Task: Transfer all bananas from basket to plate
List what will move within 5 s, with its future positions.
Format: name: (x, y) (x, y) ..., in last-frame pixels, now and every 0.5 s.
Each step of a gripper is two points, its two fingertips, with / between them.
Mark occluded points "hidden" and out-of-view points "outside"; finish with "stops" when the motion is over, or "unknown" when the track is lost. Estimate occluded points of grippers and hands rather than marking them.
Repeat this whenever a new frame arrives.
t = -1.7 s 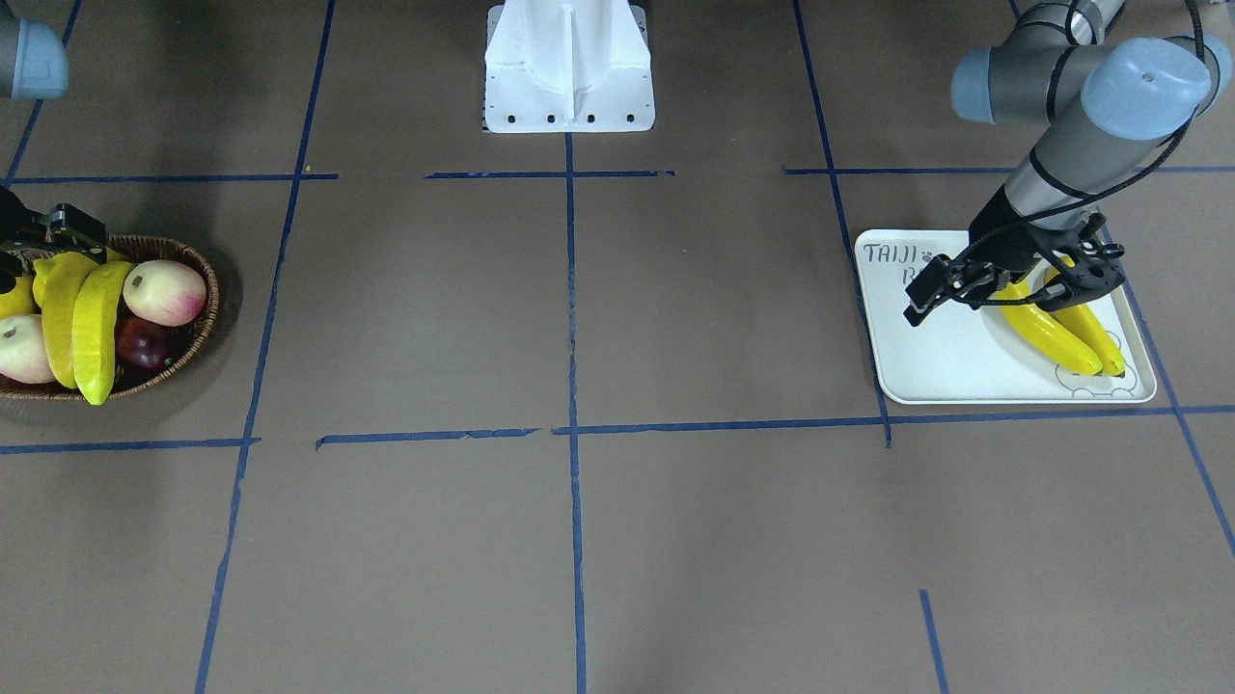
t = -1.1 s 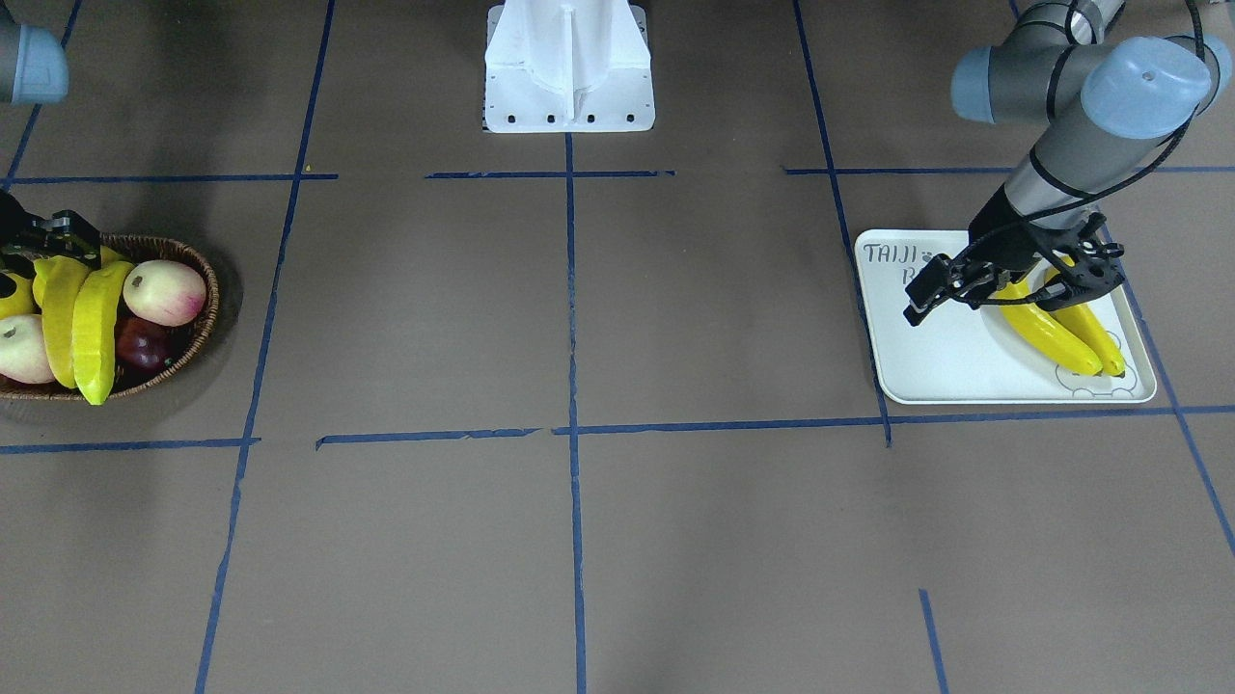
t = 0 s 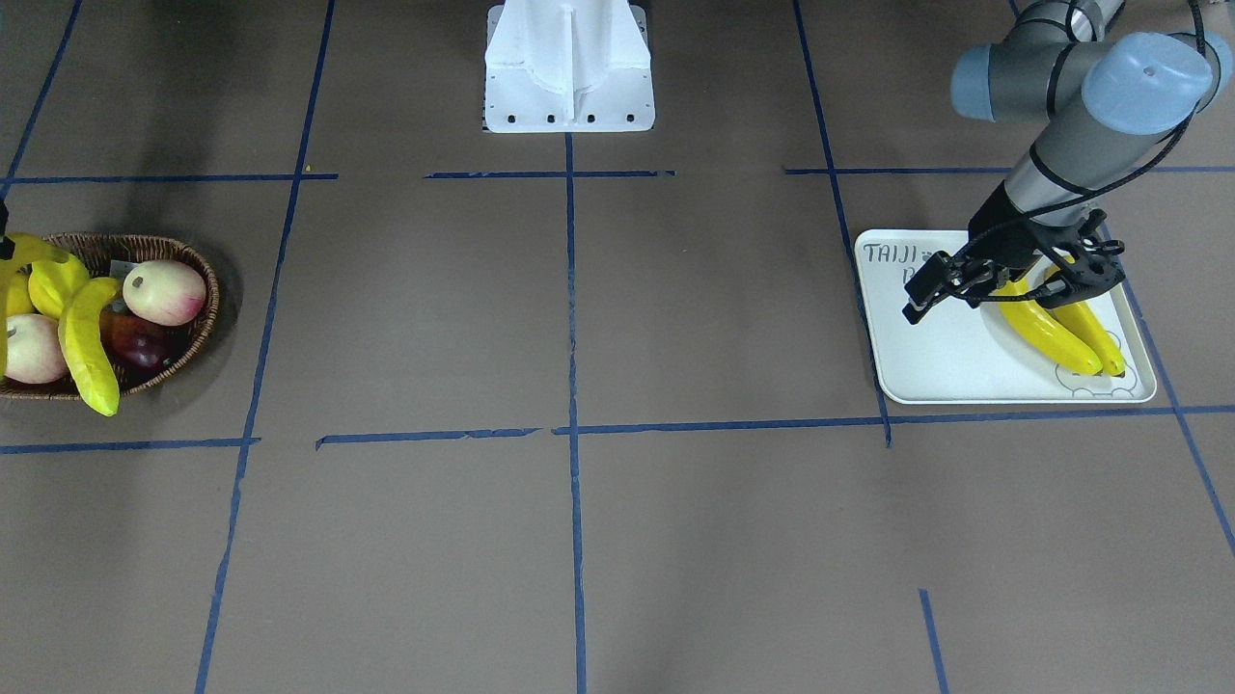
yellow banana: (2, 301) (140, 298) (277, 296) (417, 272) (522, 233) (545, 220) (568, 207) (595, 216) (625, 231) (654, 246) (854, 299)
robot's left gripper: (965, 305)/(909, 319) (960, 301)/(905, 314) (943, 300)/(887, 310) (870, 291)/(822, 290) (739, 263)/(696, 251) (655, 252)/(606, 236) (600, 246)/(549, 230) (579, 239)/(542, 227) (570, 238)/(551, 233) (644, 283)/(626, 283) (866, 347)/(849, 352)
robot's right gripper: (8, 253)/outside outside (250, 253)/(218, 261) (446, 218)/(418, 230) (551, 171)/(526, 186) (576, 151)/(552, 168) (584, 145)/(559, 162) (584, 145)/(560, 162) (591, 135)/(546, 165) (571, 131)/(508, 169) (468, 194)/(391, 218)

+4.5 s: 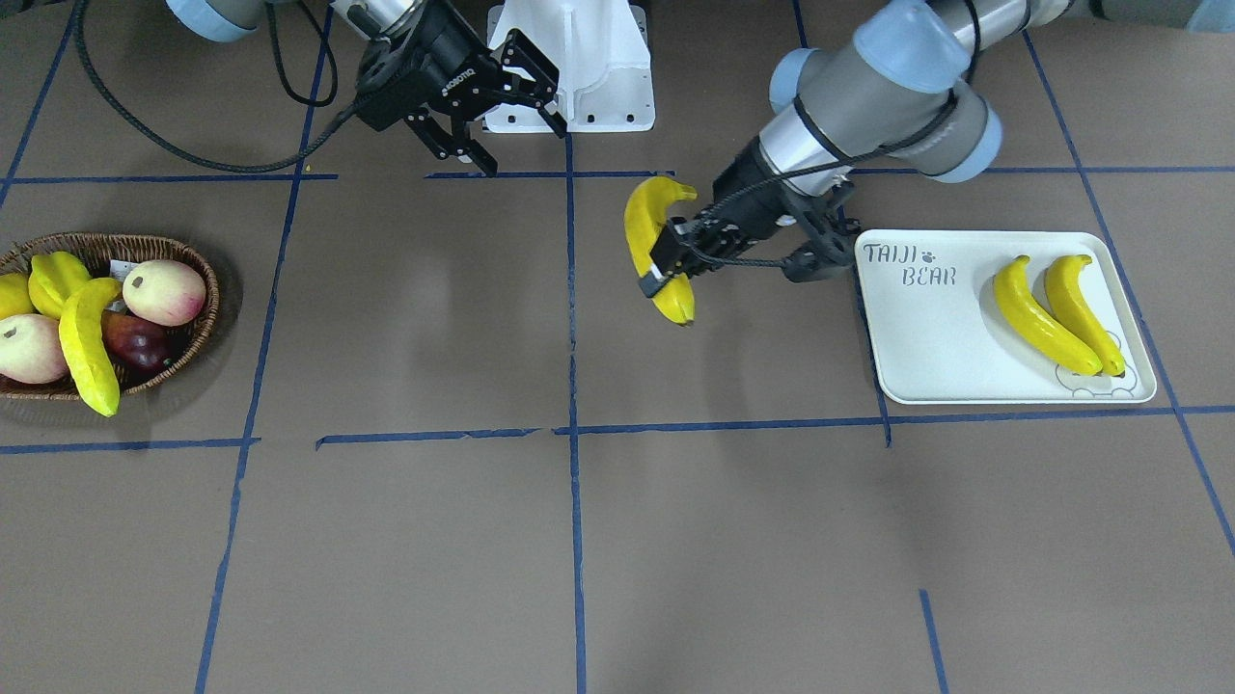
yellow banana: (656, 247) (870, 303) (921, 311) (947, 312) (972, 312) stops
robot's left gripper: (659, 289)/(641, 291) (881, 348)/(864, 354) (984, 336)/(966, 344) (991, 334)/(973, 342) (1008, 323)/(966, 342) (984, 305)/(936, 325) (956, 300)/(911, 319) (944, 302)/(899, 322) (935, 303)/(890, 323) stops
robot's right gripper: (566, 134)/(502, 171) (458, 199)/(380, 222) (350, 232)/(263, 254) (330, 237)/(243, 258) (301, 246)/(214, 263) (210, 247)/(124, 264) (134, 239)/(54, 260) (85, 284)/(14, 307) (103, 296)/(34, 318) (114, 300)/(46, 321) (112, 303)/(47, 322)

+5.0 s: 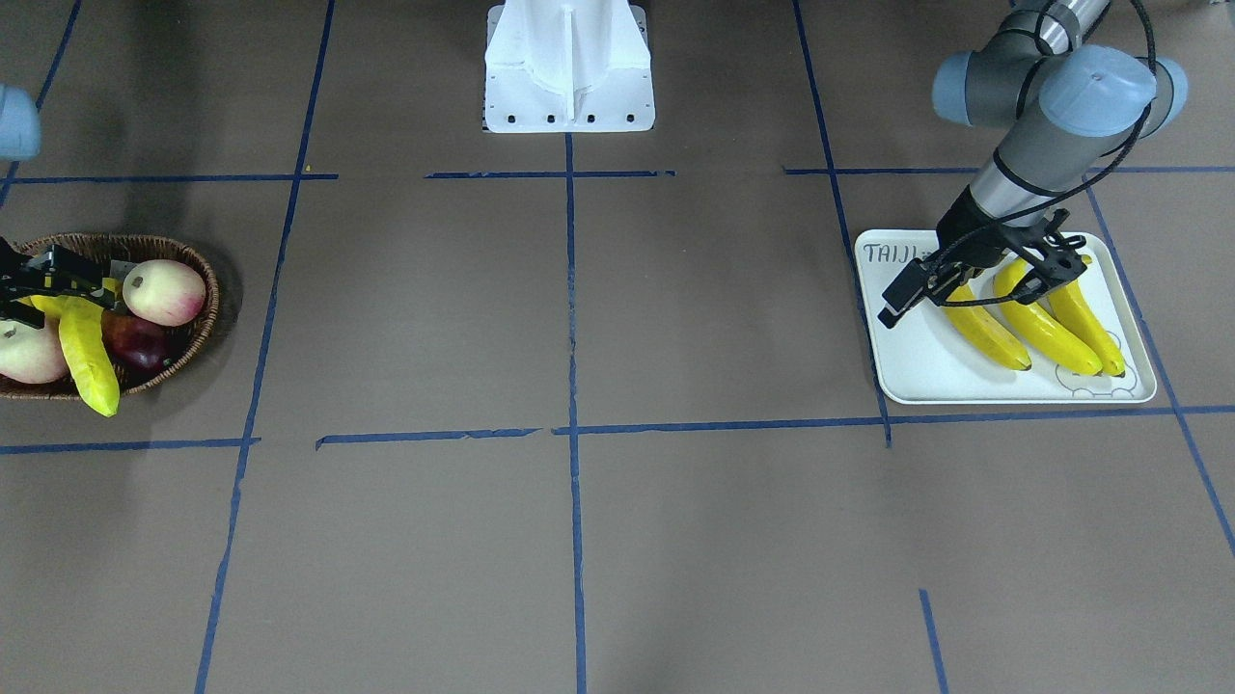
greenish-yellow banana: (87, 345) (87, 345) (87, 345) (100, 331) (113, 316) (152, 299) (310, 269) (469, 238) (574, 217) stops
robot's left gripper: (929, 304)/(885, 324) (929, 304)/(885, 324) (929, 304)/(884, 324) (929, 303)/(884, 323) (927, 302)/(883, 322) (915, 304)/(870, 323) (859, 303)/(815, 316) (717, 241)/(678, 232) (626, 223)/(580, 209) (616, 244)/(569, 233) (597, 234)/(552, 223)
robot's right gripper: (113, 303)/(47, 322) (110, 305)/(59, 321) (116, 306)/(70, 319) (92, 308)/(66, 316) (22, 265)/outside (207, 268)/(177, 279) (468, 238)/(442, 250) (579, 190)/(556, 205) (594, 182)/(570, 196) (597, 171)/(573, 185) (596, 172)/(573, 186)

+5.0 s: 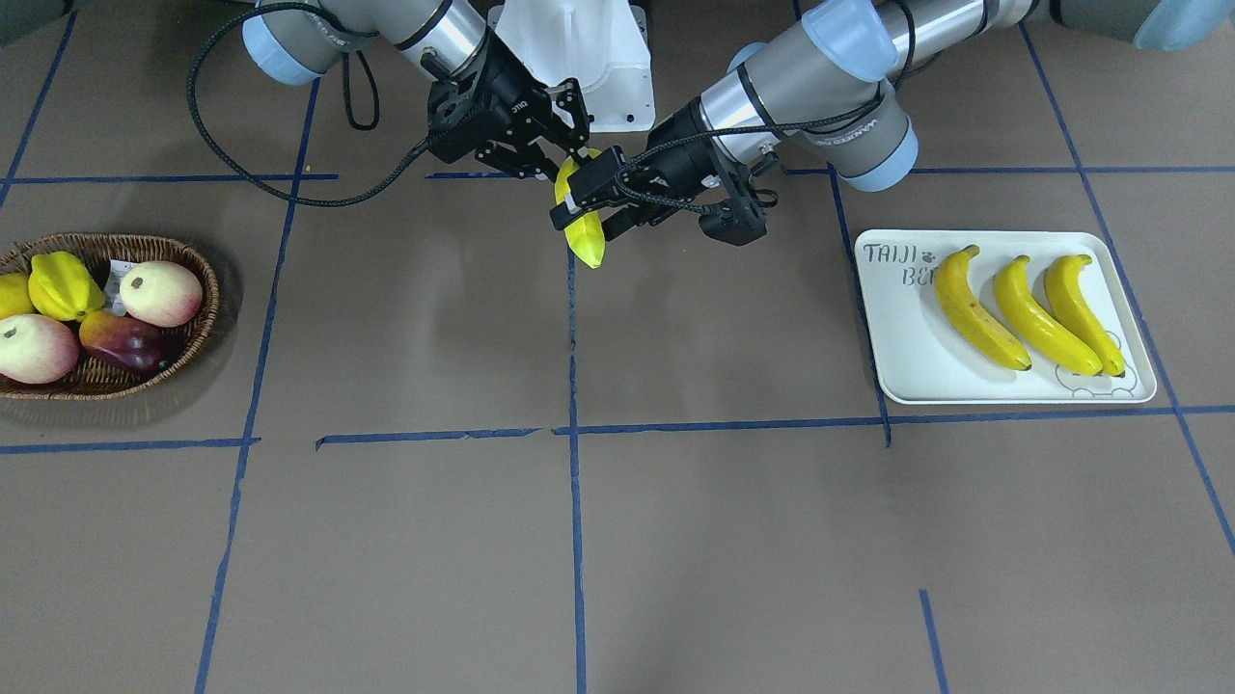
greenish-yellow banana: (579, 210) (578, 212) (577, 214) (693, 252) (852, 305) (937, 329) (935, 320) stops
robot's left gripper: (598, 235)/(553, 223) (576, 230)/(551, 223) (575, 232)/(558, 228) (655, 281)/(638, 280) (867, 345)/(850, 348) (964, 349)/(944, 355) (950, 313)/(930, 321) (947, 300)/(896, 317) (983, 294)/(916, 306) (1175, 287)/(1097, 286) outside
robot's right gripper: (596, 172)/(573, 186) (597, 173)/(573, 186) (606, 156)/(554, 186) (567, 127)/(502, 165) (445, 154)/(372, 186) (350, 192)/(265, 217) (329, 203)/(243, 226) (307, 221)/(220, 241) (176, 250)/(77, 272) outside outside

